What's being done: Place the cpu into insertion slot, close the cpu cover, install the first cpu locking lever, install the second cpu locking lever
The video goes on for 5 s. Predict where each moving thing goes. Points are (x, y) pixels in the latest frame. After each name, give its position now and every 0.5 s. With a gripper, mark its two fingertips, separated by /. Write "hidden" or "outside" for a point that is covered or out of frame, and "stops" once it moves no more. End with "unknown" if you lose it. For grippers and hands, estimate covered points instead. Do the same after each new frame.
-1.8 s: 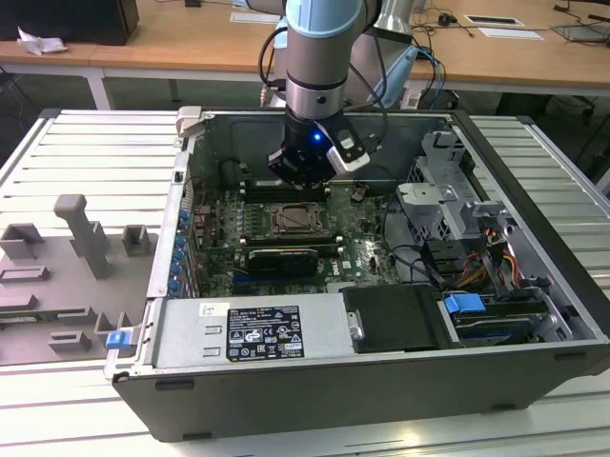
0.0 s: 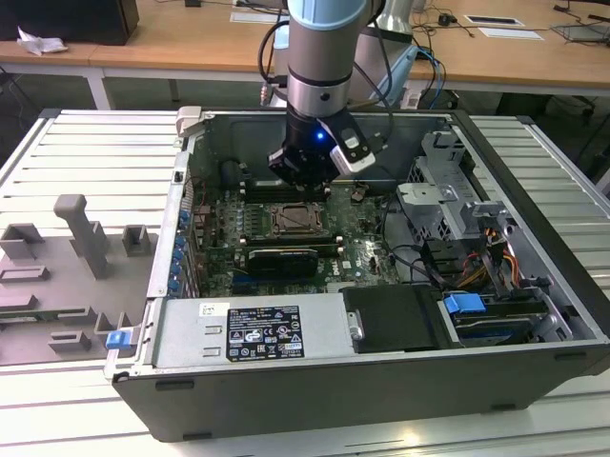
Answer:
gripper: (308, 202)/(307, 202) (308, 204)/(308, 204) (308, 205)/(308, 205) (308, 205)/(308, 205) (308, 206)/(308, 206) (309, 207)/(308, 207) (309, 208)/(309, 208) (309, 214)/(309, 214) stops

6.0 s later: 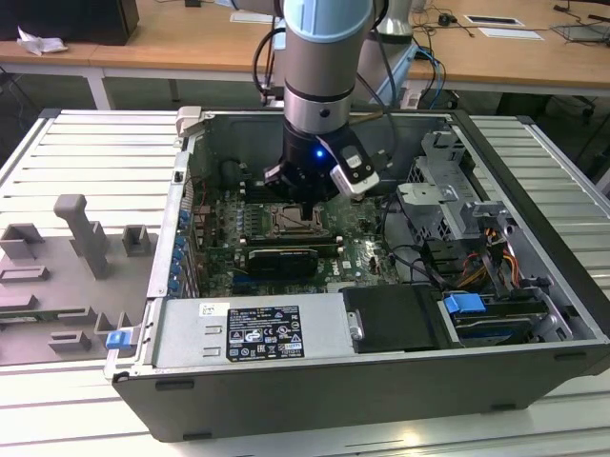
gripper: (307, 221)/(306, 221) (296, 223)/(295, 223) (289, 227)/(289, 227) (284, 228)/(284, 228) (283, 232)/(282, 233) (278, 232)/(278, 232) (277, 234)/(276, 234) (275, 234)/(274, 234) stops

